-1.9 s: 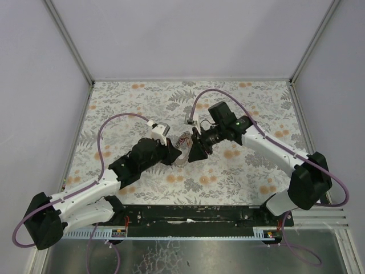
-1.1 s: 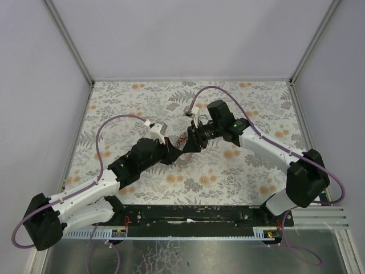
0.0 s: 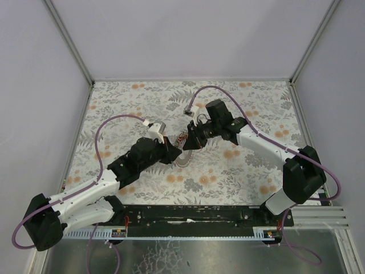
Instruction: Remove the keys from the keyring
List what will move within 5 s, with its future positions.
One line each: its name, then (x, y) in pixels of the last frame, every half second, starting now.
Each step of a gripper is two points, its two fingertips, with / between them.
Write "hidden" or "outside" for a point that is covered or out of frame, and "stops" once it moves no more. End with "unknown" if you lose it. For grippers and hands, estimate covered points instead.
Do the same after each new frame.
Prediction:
large metal keyring: (182, 150) (182, 150) (182, 151) (182, 151) (182, 149) (182, 149) (182, 152) (181, 156) (183, 162) (187, 169) (189, 178)
red-tagged key: (181, 139) (180, 141) (180, 143) (185, 146) (185, 143) (186, 145) (190, 151) (191, 155) (191, 157) (196, 163) (204, 170)
blue-tagged key: hidden hidden (185, 139) (185, 139) (185, 140) (183, 142) (189, 146) (188, 148) (191, 151) (198, 167) (205, 180)
robot's left gripper: (181, 151)/(182, 151) (181, 151)/(182, 151) (180, 151)/(181, 151) (181, 152)/(182, 152) (179, 150)/(180, 151) (179, 151)/(180, 152) (179, 151)/(181, 153) (177, 151)/(182, 154) (177, 149)/(181, 154) (184, 148)/(186, 153) (190, 166)/(196, 172)
robot's right gripper: (184, 148)/(184, 147) (186, 146)/(186, 146) (189, 136)/(189, 136) (189, 138)/(189, 138) (189, 136)/(189, 136) (190, 137)/(190, 137) (189, 140)/(189, 140) (193, 143)/(193, 143) (193, 144)/(193, 144) (193, 145)/(193, 145) (206, 151)/(207, 149)

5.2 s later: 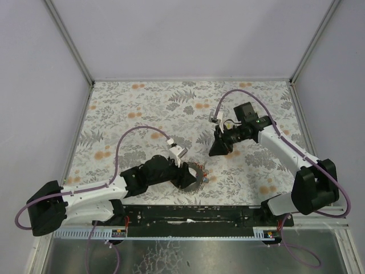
large metal keyring: (189, 178) (189, 178) (189, 178) (188, 176) (184, 172) (184, 165) (182, 161) (183, 159) (184, 157) (184, 153) (186, 150)
red-tagged key: (204, 170) (202, 169) (201, 168) (201, 167) hidden (197, 160) (194, 156) (193, 156) (194, 154) (192, 148) (192, 144)
blue-tagged key: (205, 180) hidden hidden (205, 180) hidden hidden hidden (188, 156) hidden hidden (189, 145)
robot's left gripper: (190, 173)/(197, 178) (183, 168)/(190, 172) (183, 168)/(190, 172) (184, 169)/(192, 175) (185, 164)/(196, 175) (179, 159)/(192, 169) (181, 159)/(190, 165) (180, 157)/(188, 162) (185, 160)/(186, 161) (186, 159)/(187, 160) (187, 153)/(188, 153)
robot's right gripper: (209, 155)/(209, 153) (205, 178)/(208, 174) (203, 183)/(206, 181) (204, 177)/(204, 177) (196, 163)/(196, 163) (192, 155)/(192, 155) (190, 150)/(190, 150) (189, 149)/(189, 149) (189, 147)/(189, 147) (194, 150)/(194, 146) (196, 149)/(197, 143)

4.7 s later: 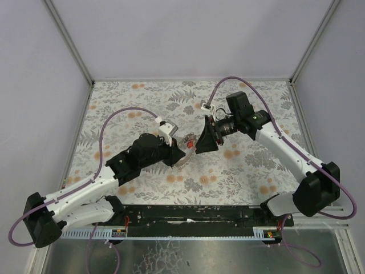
robot's right gripper: (196, 152)/(196, 146) (196, 145)/(197, 140) (195, 141)/(196, 137) (193, 142)/(195, 138) (195, 136)/(197, 133) (193, 139)/(194, 137) (193, 139)/(193, 137) (193, 138)/(193, 138) (194, 137)/(194, 137) (195, 137)/(195, 137) (193, 141)/(193, 141)

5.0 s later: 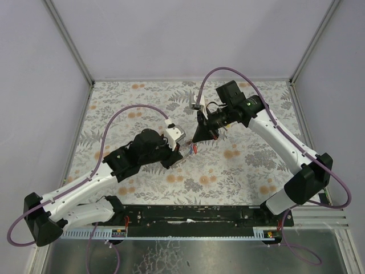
large metal keyring: (182, 153) (181, 152) (182, 153) (183, 156) (184, 159) stops
red-tagged key: (195, 149) (193, 151) (193, 154) (193, 157) (193, 159) (193, 162) stops
blue-tagged key: (192, 149) (190, 150) (190, 151) (190, 154) (190, 158) (189, 161) stops
robot's left gripper: (182, 156)/(183, 157) (180, 154)/(181, 156) (182, 158)/(183, 159) (182, 156)/(183, 157) (183, 161)/(184, 162) (183, 163)/(185, 166) (178, 157)/(182, 162) (183, 161)/(184, 162) (184, 160)/(185, 161) (184, 159)/(186, 160) (180, 159)/(181, 159)
robot's right gripper: (193, 141)/(193, 141) (191, 145)/(191, 145) (191, 144)/(191, 144) (190, 149)/(190, 149) (190, 154)/(190, 154) (189, 155)/(189, 155) (188, 154)/(188, 154) (187, 155)/(187, 155) stops

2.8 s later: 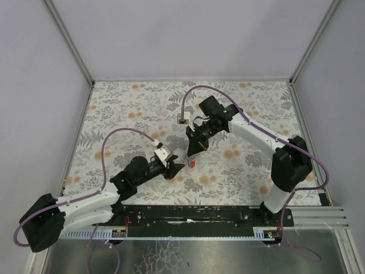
robot's left gripper: (179, 157)/(185, 164) (180, 160)/(181, 161) (185, 161)/(186, 162) (184, 159)/(185, 160) (183, 157)/(185, 158) (177, 159)/(178, 160) (180, 162)/(181, 163) (182, 161)/(183, 162) (178, 162)/(179, 163) (179, 163)/(181, 164) (182, 159)/(185, 161)

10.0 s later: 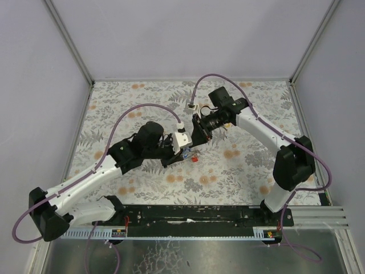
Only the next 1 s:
large metal keyring: (184, 154) (188, 161) (192, 168)
red-tagged key: (194, 159) (194, 168) (193, 176)
robot's left gripper: (184, 158)/(184, 159) (184, 165)/(184, 166) (183, 170)/(183, 171)
robot's right gripper: (189, 146)/(189, 144) (201, 151)/(198, 138) (206, 173)/(197, 157)

